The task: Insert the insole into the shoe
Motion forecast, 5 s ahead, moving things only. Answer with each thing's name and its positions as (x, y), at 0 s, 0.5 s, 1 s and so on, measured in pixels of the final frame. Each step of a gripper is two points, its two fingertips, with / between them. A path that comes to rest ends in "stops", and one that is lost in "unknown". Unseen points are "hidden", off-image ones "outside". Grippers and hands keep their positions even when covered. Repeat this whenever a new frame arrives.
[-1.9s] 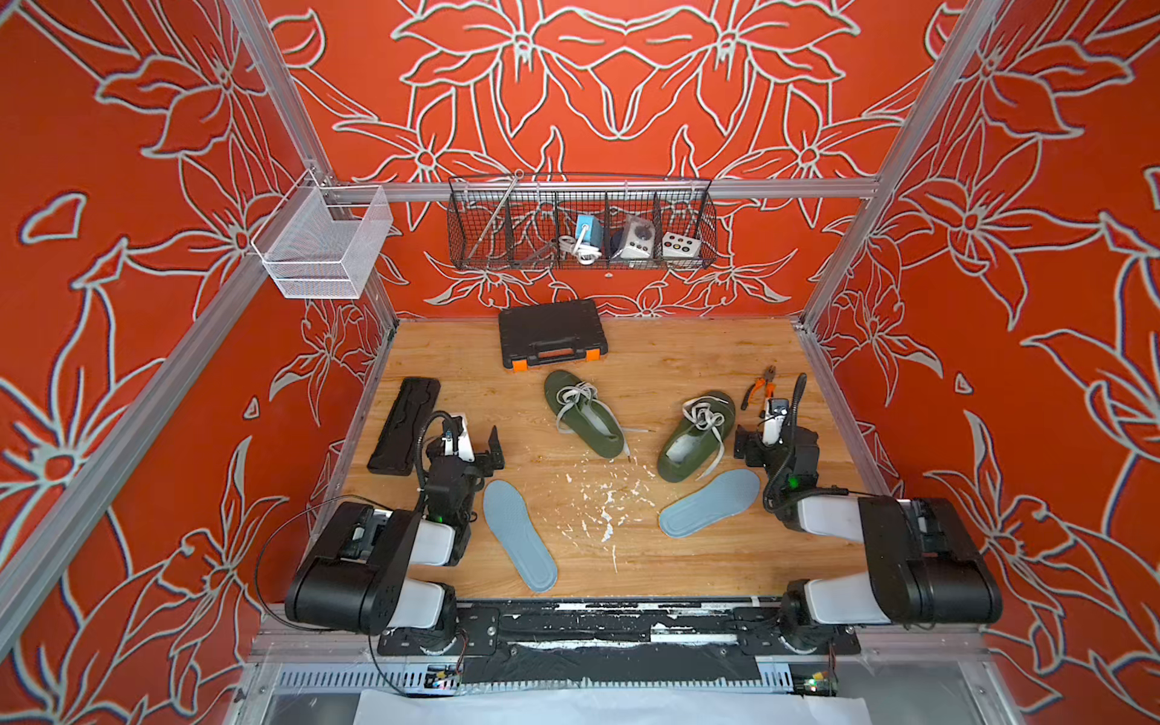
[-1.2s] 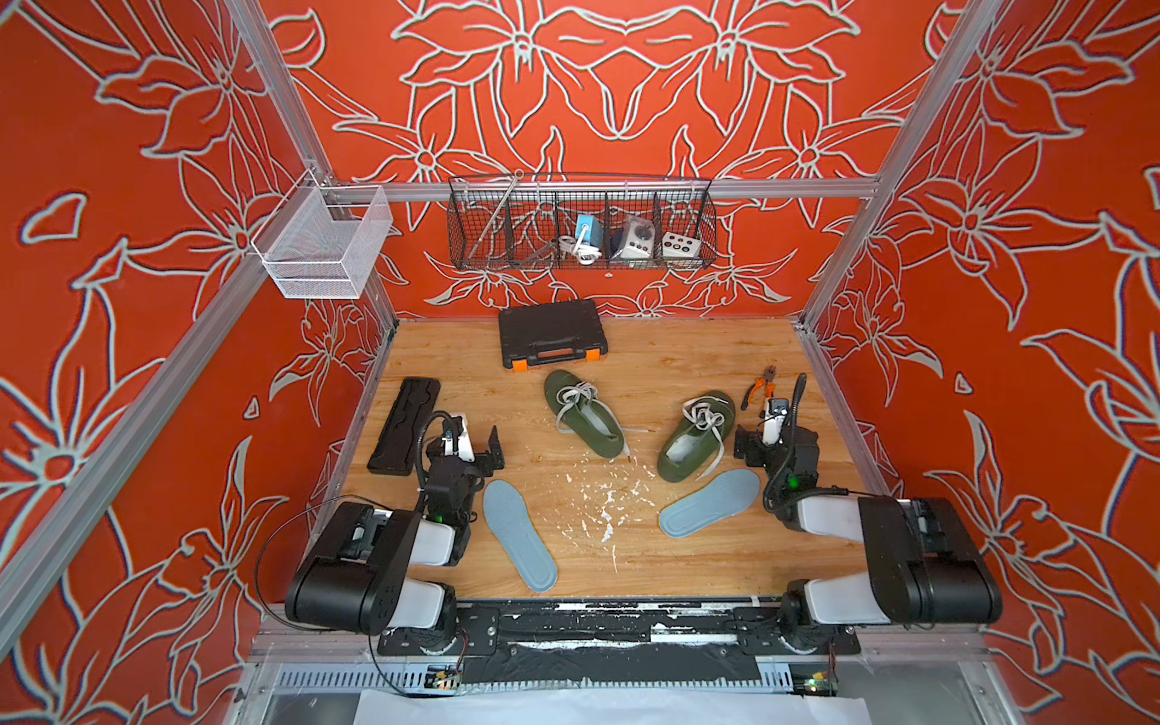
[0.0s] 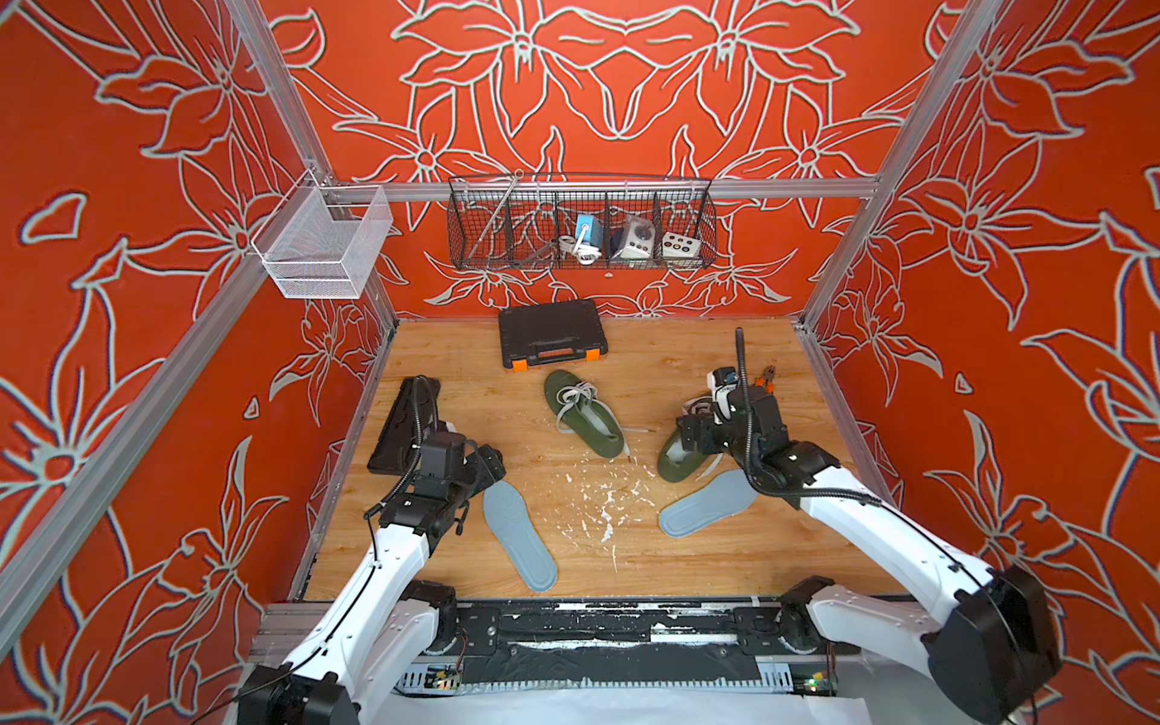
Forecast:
grey-blue insole: (520, 535) (520, 535) (520, 535) (522, 531) (524, 526) (533, 506) (563, 460) (593, 427) (606, 417) stops
left gripper: (478, 455)/(502, 464) (502, 515)/(518, 498) (504, 542)/(517, 526) (505, 538)/(516, 524) (507, 534)/(515, 521) (514, 513)/(520, 504) (541, 465)/(546, 457) (570, 430)/(574, 422) (582, 419)/(587, 411) stops
right gripper: (680, 422)/(698, 415) (649, 430)/(663, 451) (645, 428)/(660, 451) (644, 429)/(658, 452) (642, 431)/(657, 453) (642, 432)/(656, 454) (639, 417)/(652, 440) (628, 404)/(642, 426) (623, 401)/(639, 423) (625, 397)/(640, 419) (618, 403)/(634, 421)

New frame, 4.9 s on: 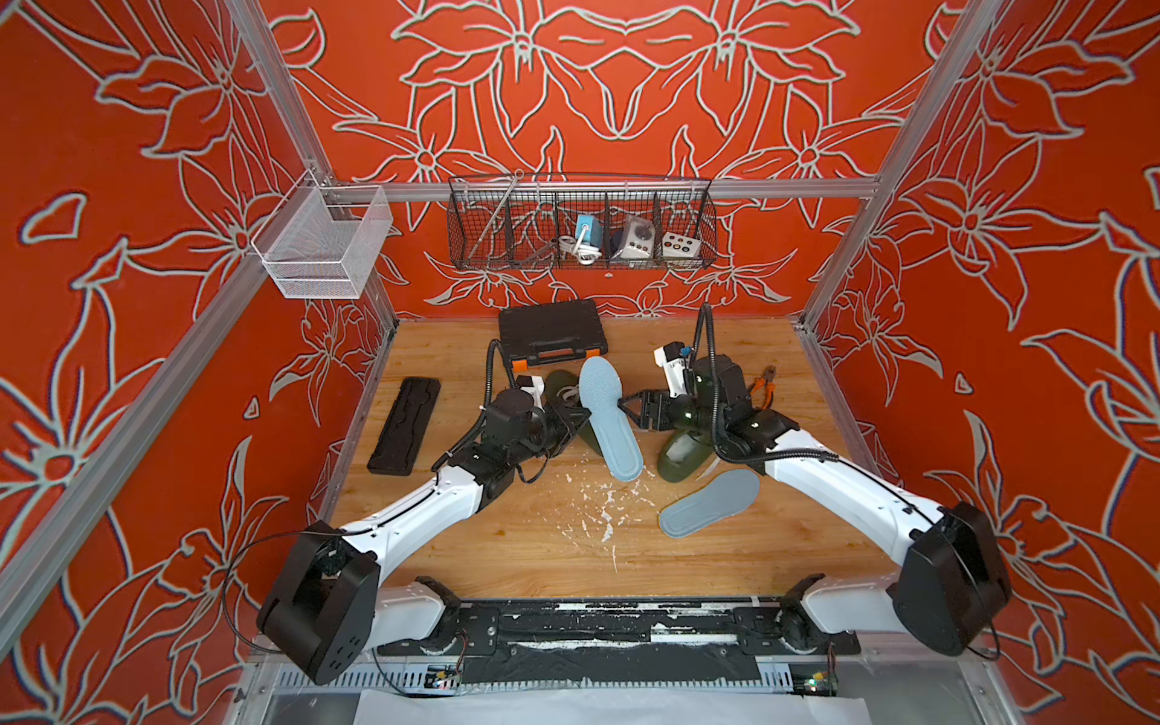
grey-blue insole: (609, 419) (613, 419) (614, 422) (607, 426) (600, 430) (598, 432) (596, 432) (594, 435) (591, 437) (594, 434) (610, 433)
left gripper: (587, 419)/(591, 411) (591, 417)/(594, 410) (584, 405)/(589, 398) (580, 408)/(585, 401) (576, 412)/(581, 405) (573, 417)/(578, 410) (572, 417)/(577, 410) (569, 420)/(574, 413) (566, 421)/(572, 414) (565, 420)/(572, 409) (566, 411)/(577, 391)
right gripper: (618, 402)/(636, 422) (618, 404)/(627, 415) (620, 408)/(627, 415) (611, 414)/(623, 425) (601, 423)/(619, 439) (588, 446)/(614, 466) (582, 450)/(608, 470) (579, 451)/(604, 472) (576, 451)/(602, 472) (581, 448)/(604, 465) (601, 446)/(617, 457)

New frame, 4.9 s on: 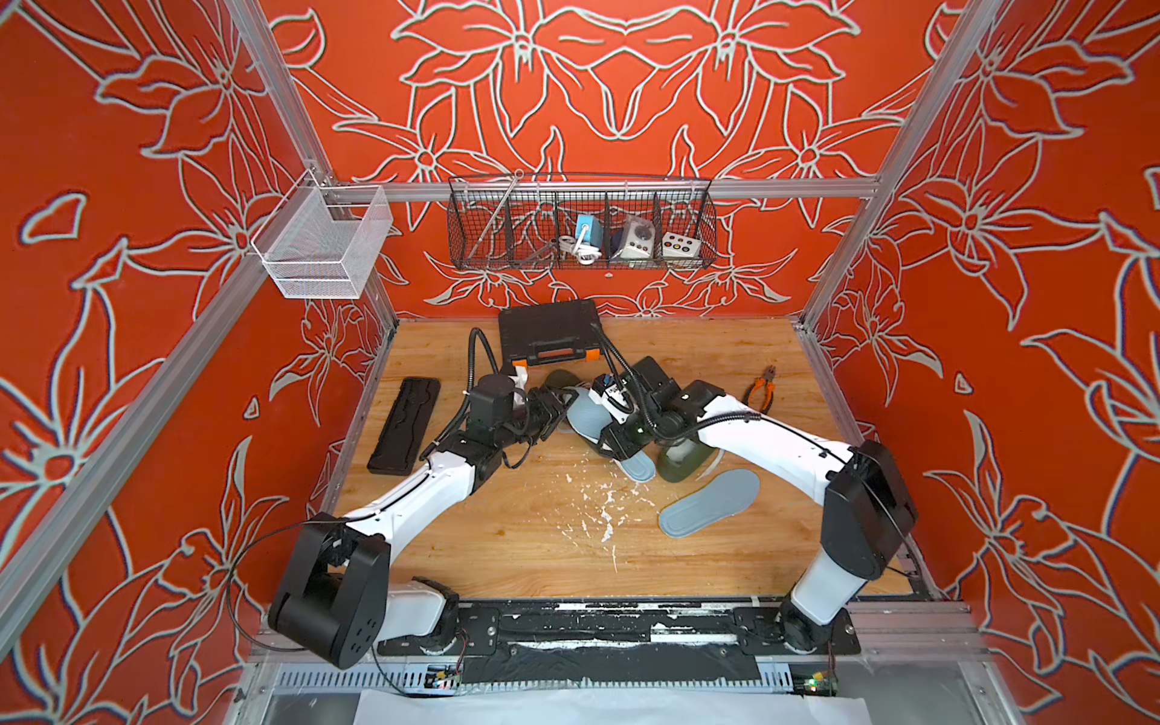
grey-blue insole: (609, 433) (616, 433) (626, 432) (653, 432) (672, 435) stops
left gripper: (565, 411)/(576, 391) (568, 407)/(578, 389) (572, 402)/(581, 386) (580, 409)/(593, 398) (585, 417)/(605, 411) (581, 423)/(601, 418) (582, 415)/(602, 411) (585, 415)/(602, 411) stops
right gripper: (600, 446)/(616, 457) (608, 445)/(624, 456) (620, 443)/(635, 454) (647, 443)/(661, 453) (667, 446)/(680, 455) stops

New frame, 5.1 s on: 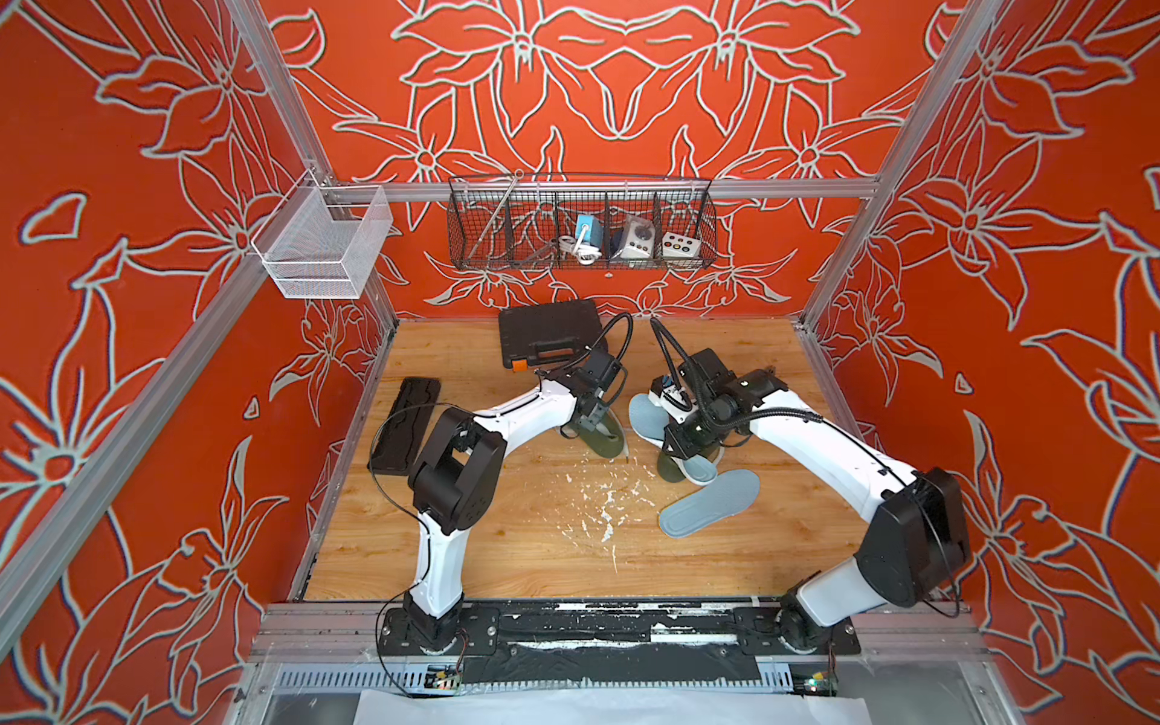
grey-blue insole: (669, 437) (667, 438) (665, 439) (666, 439) (669, 440) (667, 446) (656, 445) (648, 445) (642, 447) (637, 448) (632, 449)
olive green shoe with white laces: (584, 413) (584, 413) (584, 413) (584, 414) (585, 417) (588, 432) (592, 442) (594, 447) stops
right gripper: (663, 448)/(676, 457) (661, 448)/(674, 457) (660, 448)/(672, 457) (660, 448)/(673, 457) (664, 449)/(676, 457) (663, 453)/(675, 461) (655, 456)/(668, 464) (646, 458)/(659, 465) (638, 460)/(650, 467) (631, 460)/(644, 467) (627, 459)/(640, 466)

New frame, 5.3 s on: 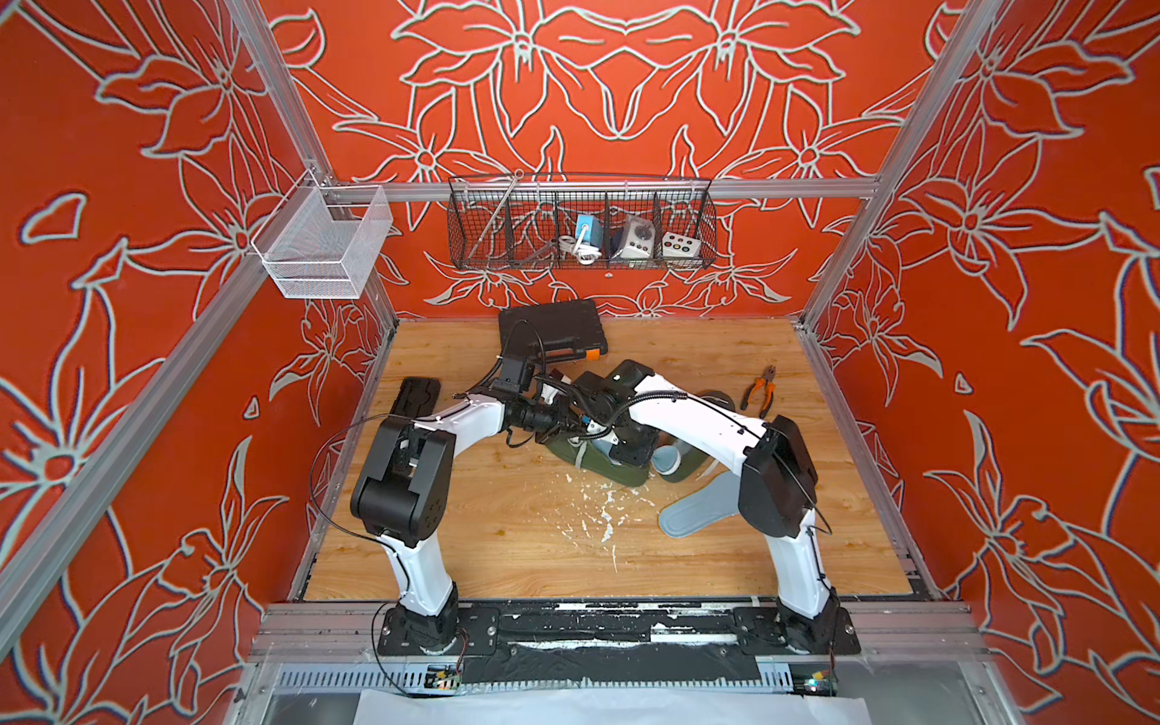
grey-blue insole: (631, 448) (630, 454) (627, 462) (620, 463) (618, 469) (622, 472) (618, 468) (621, 471) (628, 471) (629, 470) (620, 468)
right gripper: (625, 459)/(638, 466) (624, 466)/(636, 473) (627, 468)/(638, 475) (619, 472)/(630, 478) stops

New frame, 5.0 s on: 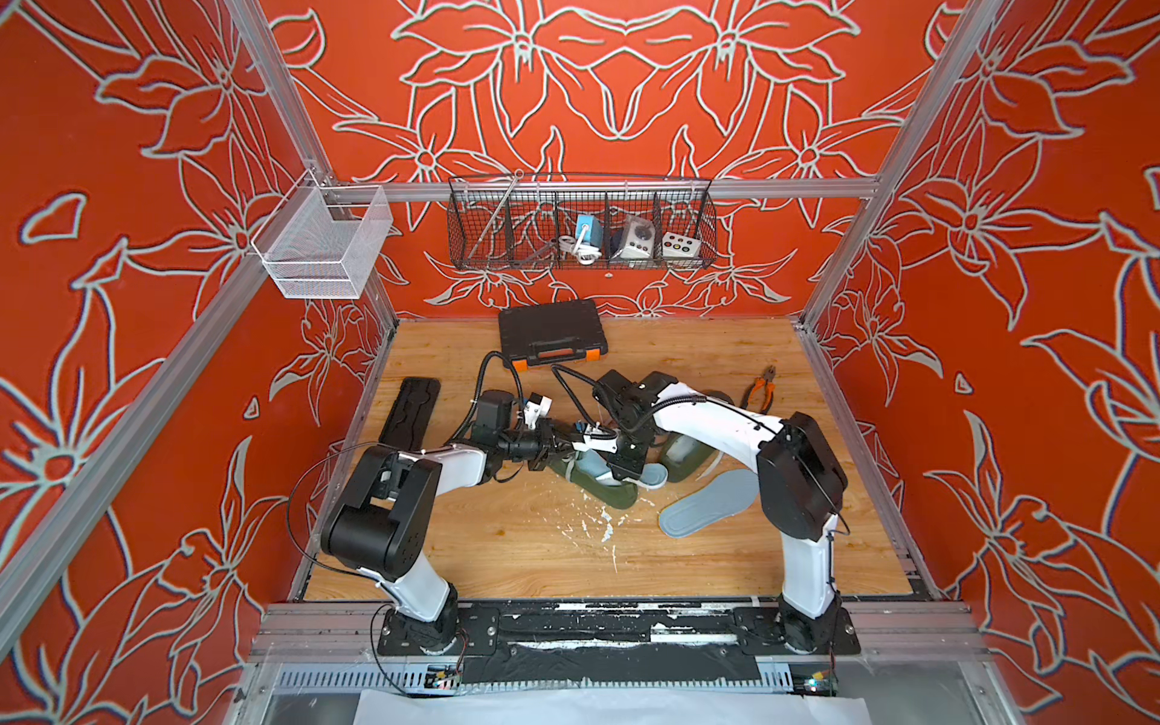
right gripper: (616, 477)/(627, 480) (611, 479)/(622, 483) (603, 477)/(614, 480) (597, 475)/(610, 482) (605, 480)/(623, 494) (615, 484)/(639, 501) (615, 482)/(643, 498) (614, 479)/(640, 493) (613, 474)/(629, 484) stops

